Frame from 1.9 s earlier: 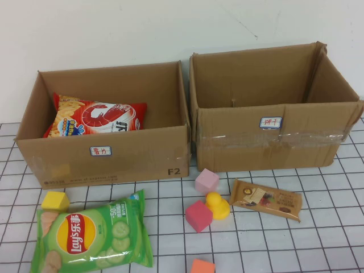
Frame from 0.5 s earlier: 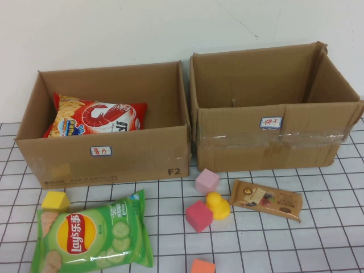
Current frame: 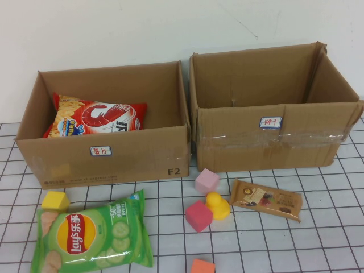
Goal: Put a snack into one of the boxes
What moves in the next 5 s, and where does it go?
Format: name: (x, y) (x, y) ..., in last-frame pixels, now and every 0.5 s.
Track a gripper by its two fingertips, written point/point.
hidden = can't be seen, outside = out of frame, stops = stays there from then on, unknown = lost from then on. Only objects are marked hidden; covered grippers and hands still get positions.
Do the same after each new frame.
green Lay's chip bag: (93, 236) (93, 236) (93, 236) (93, 236) (93, 236) (93, 236) (93, 236) (93, 236) (97, 241) (99, 249) (129, 226)
robot's left gripper: outside outside outside (38, 257)/(38, 257) (63, 271)/(63, 271) (50, 233)/(50, 233) (23, 236)/(47, 215) (36, 220)/(54, 196) (48, 233)/(66, 210) (68, 224)/(69, 223) (102, 184)/(102, 183)

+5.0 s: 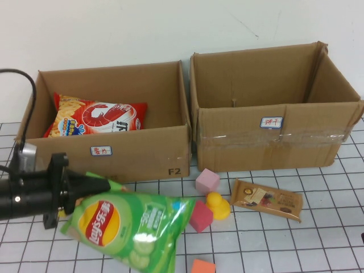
green Lay's chip bag: (129, 226) (124, 176) (116, 133) (108, 90) (100, 47) (102, 67) (104, 87) (106, 106) (126, 127) stops
robot's left gripper: (102, 184)/(102, 183) (88, 128)/(88, 128) (51, 15)/(51, 14) outside outside (46, 19)/(46, 19) (54, 38)/(54, 37) (59, 61)/(65, 45) (45, 30)/(46, 30) outside outside
robot's right gripper: outside outside outside outside outside outside outside outside (360, 248)/(360, 248) (345, 244)/(345, 244) (325, 221)/(326, 217)

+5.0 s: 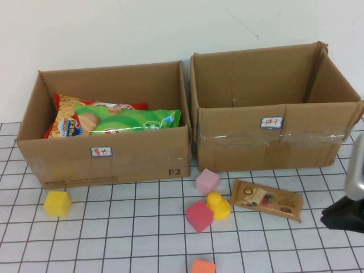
brown biscuit packet: (267, 200) (267, 200) (267, 199) (266, 198) (260, 199) (262, 197) (263, 197) (263, 197) (263, 198) (264, 199) (267, 208)
robot's right gripper: (325, 221)/(326, 217) (301, 219)/(305, 192) (286, 214)/(288, 189) (281, 217)/(283, 193) (276, 231)/(275, 206) (275, 214)/(278, 194) (291, 203)/(292, 203) (272, 199)/(273, 198) (252, 204)/(279, 189) (252, 210)/(276, 197) (259, 220)/(278, 209)

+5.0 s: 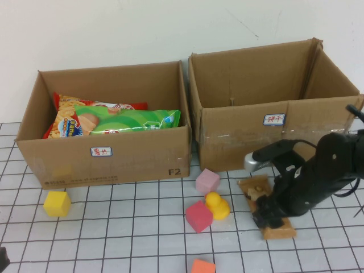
brown biscuit packet: (267, 208) (279, 145) (300, 24) hidden hidden hidden hidden hidden hidden hidden hidden
robot's left gripper: outside outside outside outside outside (7, 222)/(7, 222) (11, 230)/(11, 230) (52, 256)/(52, 256) outside outside outside
robot's right gripper: (259, 220)/(278, 209) (269, 156)/(292, 143) (277, 41)/(307, 28) (264, 64)/(299, 52) (325, 103)/(326, 103) outside outside outside stops

